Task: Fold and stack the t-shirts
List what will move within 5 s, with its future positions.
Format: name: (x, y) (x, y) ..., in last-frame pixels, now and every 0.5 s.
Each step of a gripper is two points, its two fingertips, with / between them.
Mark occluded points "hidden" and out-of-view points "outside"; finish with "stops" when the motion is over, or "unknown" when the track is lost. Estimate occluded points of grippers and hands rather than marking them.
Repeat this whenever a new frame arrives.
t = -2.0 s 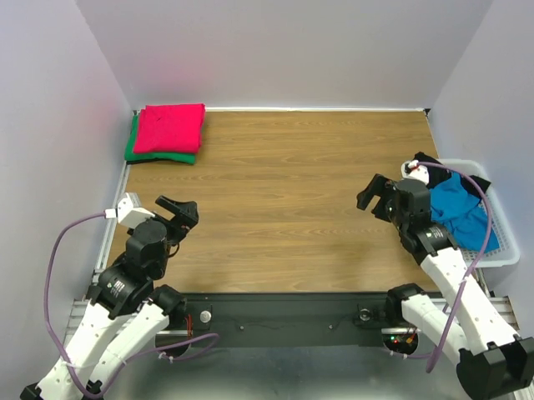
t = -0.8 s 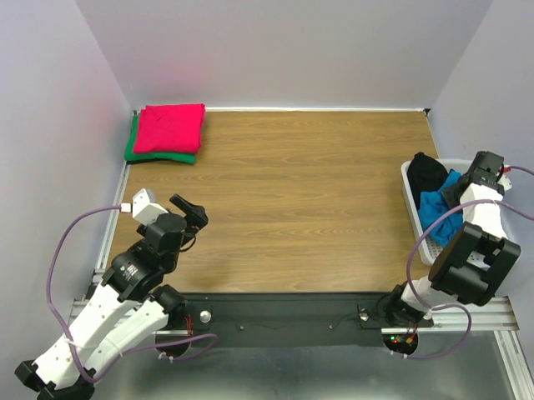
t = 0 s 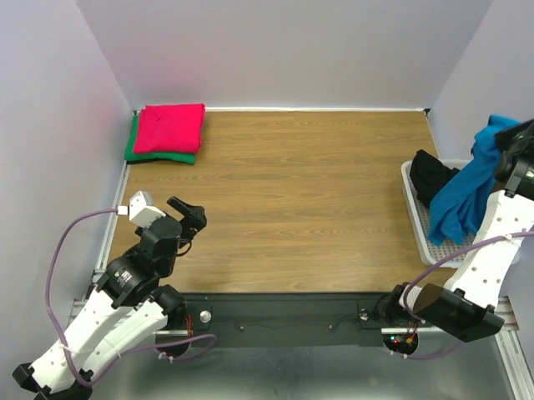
blue t-shirt: (471, 188) (385, 162) (283, 143) (273, 174) (292, 199) (294, 205) (290, 209) (273, 215) stops
left gripper: (169, 199)/(195, 215) (171, 199)/(196, 215) (172, 198)/(197, 216) (170, 200)/(196, 217) (206, 200)/(227, 225) (228, 206)/(242, 226) (234, 214)/(242, 224) (219, 223)/(224, 229) (217, 225)/(222, 230) stops
right gripper: (496, 136)/(500, 141) (400, 107)/(403, 112) (282, 84)/(286, 89) (320, 133)/(324, 138) (346, 191)/(362, 200) (349, 208)/(367, 215) (350, 214)/(367, 220) (336, 218)/(353, 221) (329, 217)/(341, 218) (329, 208)/(336, 209) (328, 202)/(333, 204)

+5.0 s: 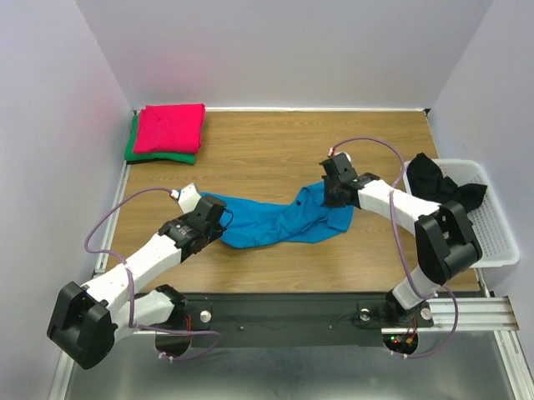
blue t-shirt: (270, 216) (265, 205) (257, 166) (254, 185) (262, 208) (262, 208) (262, 208) (262, 208) (255, 189) (305, 160) (278, 216)
left gripper: (215, 227)/(220, 232) (208, 206)/(213, 212) (176, 143)/(179, 149) (143, 150)/(147, 154) (225, 168)/(230, 174) (220, 167)/(226, 172) (214, 173)/(223, 166) (217, 172)/(222, 167) (201, 141)/(204, 139) (107, 133)/(112, 134) (36, 164)/(43, 165)
right gripper: (327, 203)/(333, 205) (344, 178)/(349, 180) (394, 116)/(396, 121) (415, 119)/(419, 123) (360, 169)/(364, 173) (364, 170)/(369, 175) (364, 176)/(368, 180) (364, 176)/(368, 180) (382, 153)/(384, 157) (457, 126)/(461, 129) (506, 128)/(512, 129)

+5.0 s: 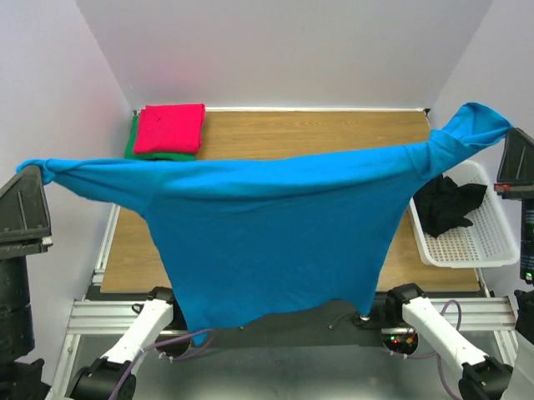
blue t-shirt: (275, 221) (277, 209) (280, 193) (282, 193) (282, 193) (287, 208) (293, 226) (295, 229) (297, 231) (293, 224) (280, 208)
left gripper: (31, 166)/(38, 168) (106, 143)/(118, 156) (192, 117)/(209, 142) (228, 129)/(243, 158) (251, 203)/(262, 225) (277, 221)/(287, 248) (308, 240)/(316, 273) (283, 136)/(295, 169) (277, 160)/(293, 166) (256, 165)/(274, 162) (235, 194)/(253, 184)
right gripper: (510, 128)/(516, 129) (437, 137)/(448, 140) (352, 147)/(369, 152) (311, 223)/(334, 225) (319, 243)/(338, 246) (327, 234)/(345, 238) (337, 225)/(355, 231) (339, 226)/(357, 233) (342, 229)/(376, 244) (340, 212)/(376, 225) (322, 173)/(352, 176)

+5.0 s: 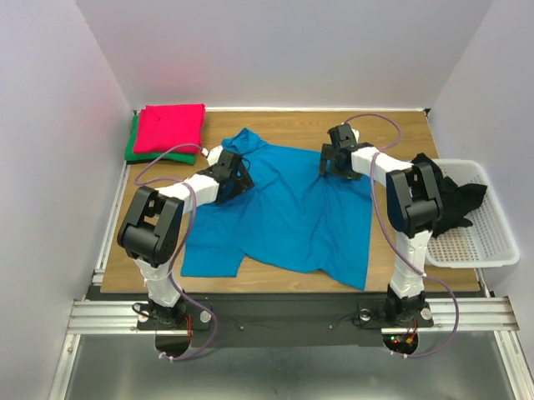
blue t-shirt: (279, 208) (284, 208) (284, 208) (284, 218) (286, 225) stops
left gripper: (234, 194)/(252, 185) (244, 184)/(261, 175) (227, 244)/(244, 234) (235, 277)/(267, 262) (227, 270)/(266, 245) (212, 188)/(234, 171) (223, 168)/(242, 156) (227, 150)/(245, 140) (225, 127)/(243, 120) (238, 145)/(256, 139) (244, 158)/(263, 153)
right gripper: (322, 173)/(353, 177) (323, 166)/(346, 167) (335, 224)/(355, 227) (340, 232)/(364, 239) (338, 218)/(362, 225) (333, 175)/(357, 181) (334, 167)/(363, 173) (336, 165)/(367, 172) (339, 163)/(371, 172) (341, 151)/(370, 158) (340, 157)/(370, 165)

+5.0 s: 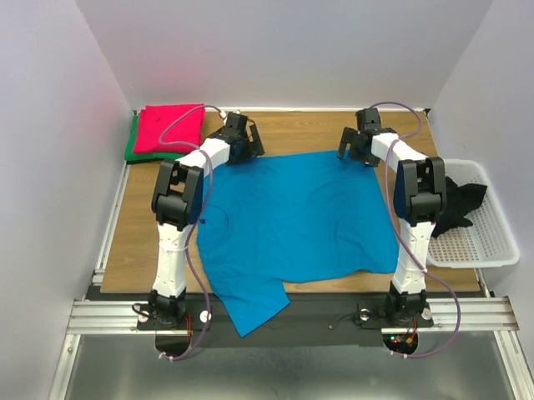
blue t-shirt: (288, 226) (288, 225) (289, 225) (290, 223) (294, 192) (294, 189) (294, 188) stops
left gripper: (244, 158)/(263, 153) (233, 159)/(252, 152) (224, 162)/(242, 156) (229, 171)/(247, 166) (238, 142)/(255, 138) (236, 145)/(254, 139) (221, 217)/(250, 206) (215, 283)/(249, 268) (225, 283)/(251, 271) (232, 273)/(241, 268) (217, 260)/(223, 255)
right gripper: (340, 157)/(370, 165) (343, 161)/(374, 169) (346, 166)/(378, 173) (345, 175)/(378, 183) (351, 159)/(381, 168) (350, 160)/(376, 168) (352, 192)/(375, 199) (356, 219)/(377, 227) (358, 218)/(379, 228) (362, 221)/(381, 231) (365, 223)/(384, 235)

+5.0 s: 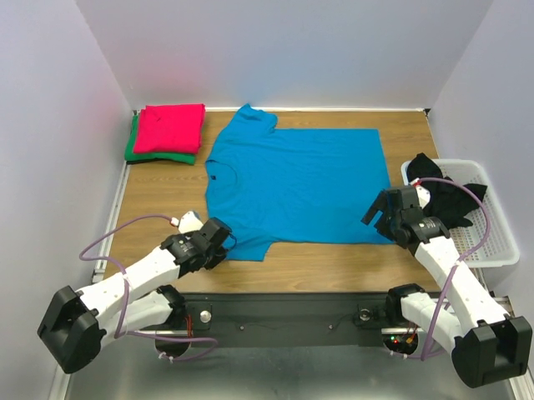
blue t-shirt: (291, 186) (289, 187) (289, 187) (289, 187) (289, 187) (289, 187) (290, 184) (292, 178) (293, 172) (293, 168) (293, 167)
left gripper: (217, 260)/(223, 255) (213, 253)/(219, 248) (213, 253)/(219, 248) (213, 253)/(219, 248) (213, 252)/(219, 248) (213, 252)/(219, 247) (217, 239)/(224, 233) (224, 212)/(231, 207) (223, 186)/(230, 181) (224, 170)/(231, 165) (225, 163)/(235, 158)
right gripper: (365, 223)/(384, 235) (365, 229)/(390, 250) (369, 236)/(395, 264) (371, 239)/(392, 263) (373, 240)/(390, 260) (375, 239)/(388, 252) (372, 228)/(379, 236) (370, 204)/(376, 211) (369, 188)/(374, 194) (367, 177)/(375, 183) (367, 170)/(376, 177)

